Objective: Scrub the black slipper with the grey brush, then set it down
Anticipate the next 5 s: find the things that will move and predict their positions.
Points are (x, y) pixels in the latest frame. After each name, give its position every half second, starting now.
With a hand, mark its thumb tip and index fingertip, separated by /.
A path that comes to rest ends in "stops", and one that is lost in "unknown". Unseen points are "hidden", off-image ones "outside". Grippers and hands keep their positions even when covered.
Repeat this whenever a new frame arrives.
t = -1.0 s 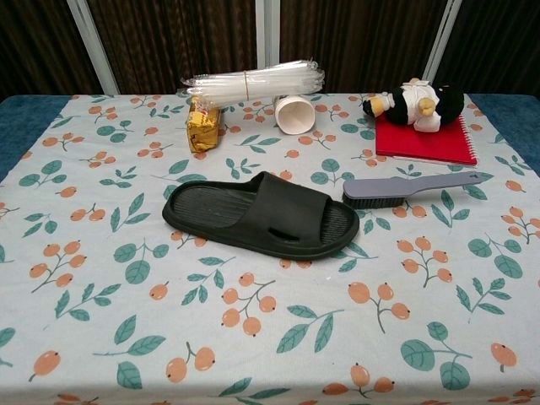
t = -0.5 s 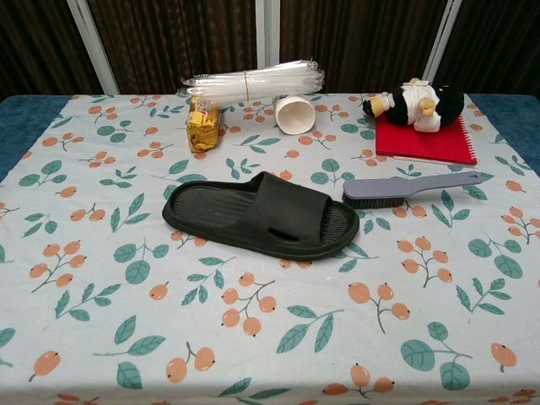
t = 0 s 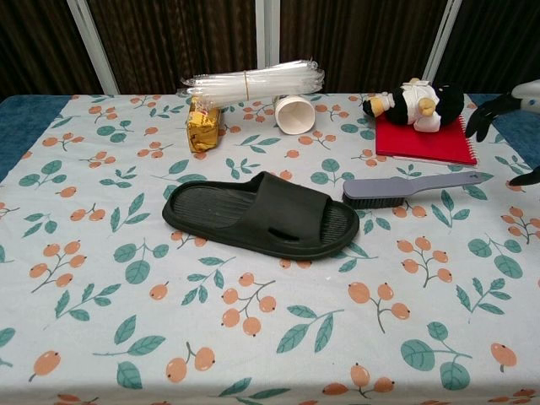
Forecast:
grey brush: (405, 188) (405, 188) (405, 188) (409, 189) (413, 179) (433, 123) (424, 101) (386, 127) (357, 160) (329, 187) (328, 181)
left robot hand: outside outside outside outside outside outside (147, 203)/(210, 118) (198, 229)/(250, 164) (215, 234)/(254, 182) (220, 235)/(255, 186) (220, 235)/(255, 186)
right robot hand: (510, 183)/(467, 136) (462, 204)/(428, 170) (448, 213)/(424, 178) (432, 221)/(424, 191) (417, 196)/(434, 188) (436, 140)/(455, 138) (425, 119)/(446, 116) (394, 141)/(414, 140) (366, 170)/(385, 171) (345, 204)/(361, 199) (341, 193)/(360, 191)

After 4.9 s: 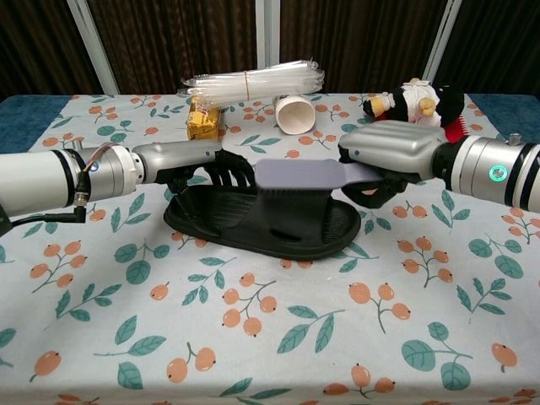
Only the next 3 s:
grey brush: (330, 177) (320, 196) (337, 173) (345, 199) (392, 132) (405, 175) (405, 183)
left robot hand: (220, 235)/(255, 186) (220, 235)/(255, 186) (221, 235)/(256, 186) (219, 235)/(254, 184) (213, 229)/(262, 162) (165, 159)/(205, 74) outside
right robot hand: (343, 188)/(362, 187) (336, 211)/(351, 205) (349, 183)/(369, 182) (359, 208)/(377, 203) (397, 149)/(418, 147) (420, 193)/(405, 165) (500, 158)/(452, 80)

